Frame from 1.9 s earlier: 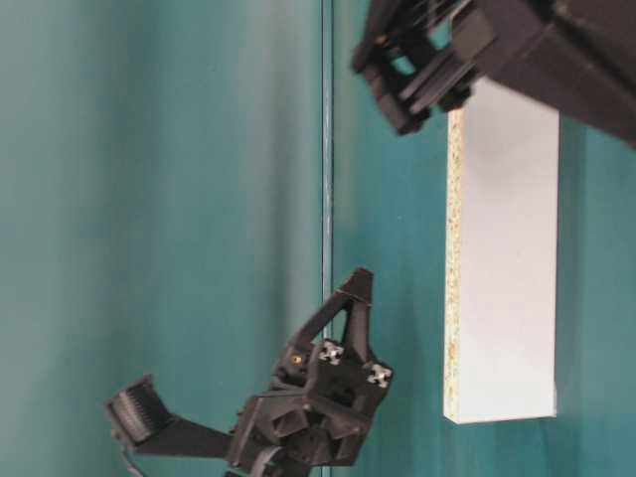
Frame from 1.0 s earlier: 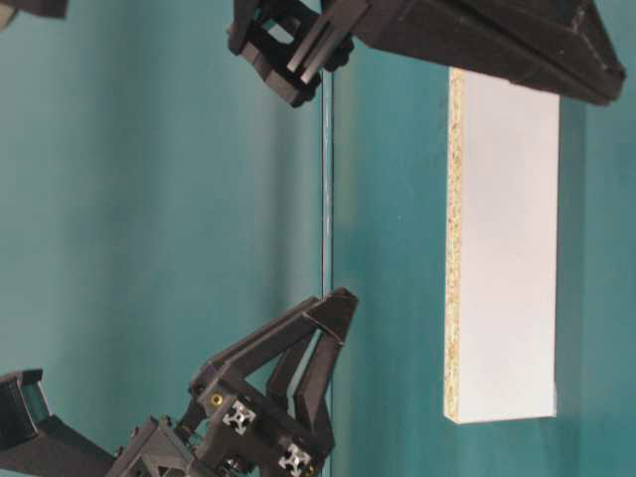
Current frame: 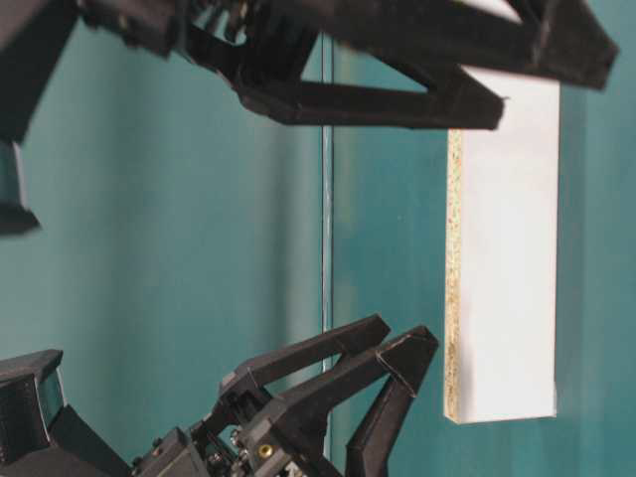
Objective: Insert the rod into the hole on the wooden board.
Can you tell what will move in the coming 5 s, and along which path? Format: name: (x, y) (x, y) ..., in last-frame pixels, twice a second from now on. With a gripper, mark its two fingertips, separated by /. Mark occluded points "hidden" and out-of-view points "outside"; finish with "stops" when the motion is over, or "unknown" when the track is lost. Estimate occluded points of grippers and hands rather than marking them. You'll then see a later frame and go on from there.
left gripper: (431, 333)/(384, 320) (457, 315)/(408, 300) (483, 297)/(432, 280) (509, 296)/(452, 280) (509, 296)/(452, 280) (509, 296)/(452, 280) (509, 296)/(453, 280) (511, 296)/(454, 281) (515, 299)/(457, 283) (522, 304)/(464, 287) (529, 308)/(470, 292)
right gripper: (610, 70)/(499, 115) (622, 159)/(561, 180) (634, 249)/(623, 245) (634, 362)/(634, 342) outside outside outside outside outside outside outside

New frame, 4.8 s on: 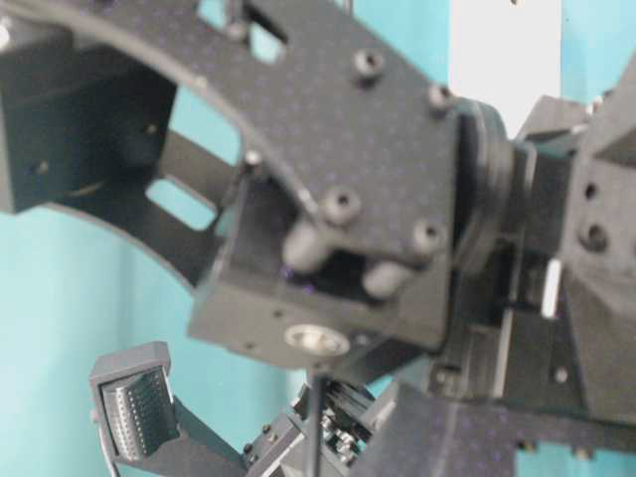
wooden dowel rod: hidden hidden hidden hidden hidden hidden (437, 292) (345, 200) (319, 173) (292, 147) (315, 112)
left gripper: (529, 308)/(470, 291) (530, 309)/(471, 292) (533, 313)/(474, 295) (535, 315)/(476, 296) (536, 317)/(477, 298) (541, 319)/(481, 300) (559, 314)/(493, 298) (566, 294)/(495, 282) (546, 289)/(483, 279) (527, 284)/(472, 277) (512, 280)/(477, 276)
right gripper: outside outside outside outside outside outside (454, 327)/(441, 311) (347, 246)/(339, 230) (311, 214)/(312, 199) (276, 182)/(286, 168) (296, 145)/(310, 131)

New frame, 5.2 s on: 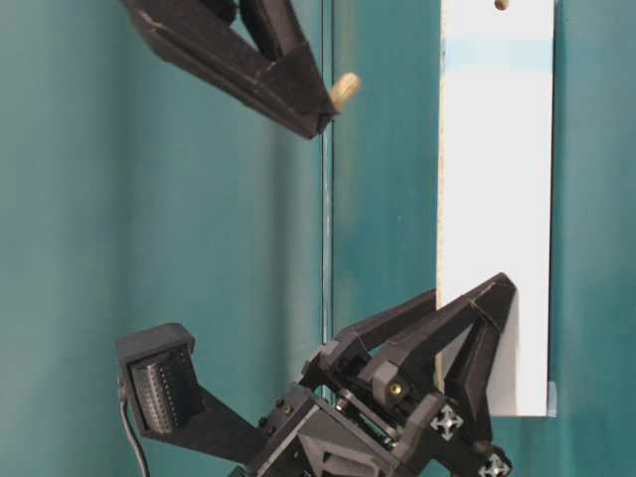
wooden dowel rod: (337, 96) (352, 80) (354, 67) (374, 53) (389, 50) (397, 52) (420, 62) (438, 67) (442, 63) (441, 57) (439, 52)
left gripper: (508, 278)/(484, 275) (517, 284)/(491, 281) (524, 289)/(496, 285) (524, 289)/(497, 286) (525, 290)/(497, 287) stops
right gripper: (318, 129)/(332, 115) (333, 109)/(346, 97) (335, 92)/(347, 82) (354, 75)/(367, 66) (367, 71)/(382, 62) (375, 72)/(389, 63) (397, 81)/(412, 72) (414, 88)/(430, 78) (418, 83)/(434, 72) (416, 72)/(432, 62) (414, 62)/(430, 52)

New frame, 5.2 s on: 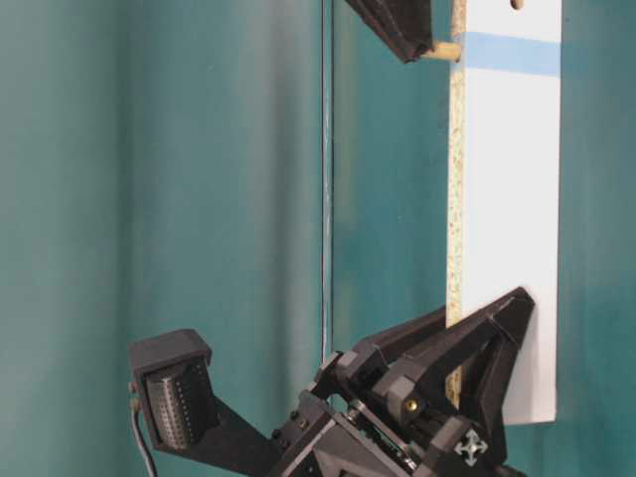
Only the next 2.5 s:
wooden dowel rod: (438, 50) (444, 47) hidden hidden hidden (460, 51)
right gripper: (413, 58)/(429, 48) (423, 53)/(439, 43) (448, 63)/(458, 51) (447, 64)/(458, 51) (448, 59)/(458, 47) (496, 26)/(446, 55)

